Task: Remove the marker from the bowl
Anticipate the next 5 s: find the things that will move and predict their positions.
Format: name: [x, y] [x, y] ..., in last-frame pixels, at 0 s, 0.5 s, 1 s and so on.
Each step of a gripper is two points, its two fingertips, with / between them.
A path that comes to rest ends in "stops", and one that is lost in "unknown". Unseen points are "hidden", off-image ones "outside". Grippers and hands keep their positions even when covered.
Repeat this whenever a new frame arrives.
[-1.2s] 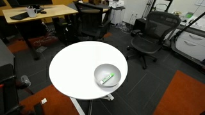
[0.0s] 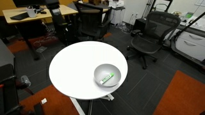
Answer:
gripper: [62, 22]/[58, 19] [89, 46]/[80, 40] [98, 57]/[89, 50] [101, 60]/[92, 52] [103, 61]/[94, 53] [108, 66]/[98, 58] [109, 73]/[100, 65] [110, 75]/[101, 67] [111, 77]/[102, 68] [114, 79]/[105, 70] [115, 79]/[106, 70]

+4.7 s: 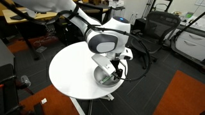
green and white marker: [107, 79] [107, 79] [107, 79] [108, 79] [111, 74] [104, 62] [94, 52] [83, 52] [78, 56] [77, 63] [79, 66]
gripper: [115, 79]/[106, 70] [115, 79]/[106, 71] [113, 80]/[106, 74] [111, 79]/[109, 77] [114, 74]/[112, 73] [113, 58]/[110, 57] [98, 49]/[96, 49] [83, 49]/[81, 49] [78, 53]/[76, 53] [80, 61]/[77, 61] [82, 63]/[76, 64]

